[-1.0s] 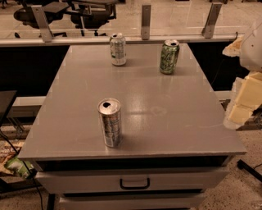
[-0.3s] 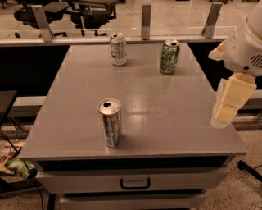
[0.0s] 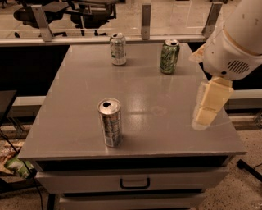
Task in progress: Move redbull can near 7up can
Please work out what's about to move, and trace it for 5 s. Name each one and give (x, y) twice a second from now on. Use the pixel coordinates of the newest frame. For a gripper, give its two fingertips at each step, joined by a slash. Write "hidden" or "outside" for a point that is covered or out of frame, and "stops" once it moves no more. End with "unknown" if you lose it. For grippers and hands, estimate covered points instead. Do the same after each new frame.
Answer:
silver Red Bull can: (111, 123) (111, 123) (111, 123) (111, 123) (111, 123) (111, 123) (111, 122) (111, 107) (113, 87) (115, 72) (120, 56)
robot gripper: (198, 127)/(191, 58) (168, 130)/(163, 64) (143, 136)/(138, 70) (128, 147)/(122, 78) (118, 157)/(111, 84) (112, 144)/(108, 95) (109, 129)/(110, 101) (109, 111)/(111, 85) (111, 88)/(113, 66) (112, 71)/(115, 53) (116, 54)/(118, 39)

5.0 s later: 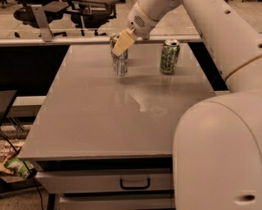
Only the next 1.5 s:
silver Red Bull can: (120, 56) (123, 53) (125, 54) (125, 56)

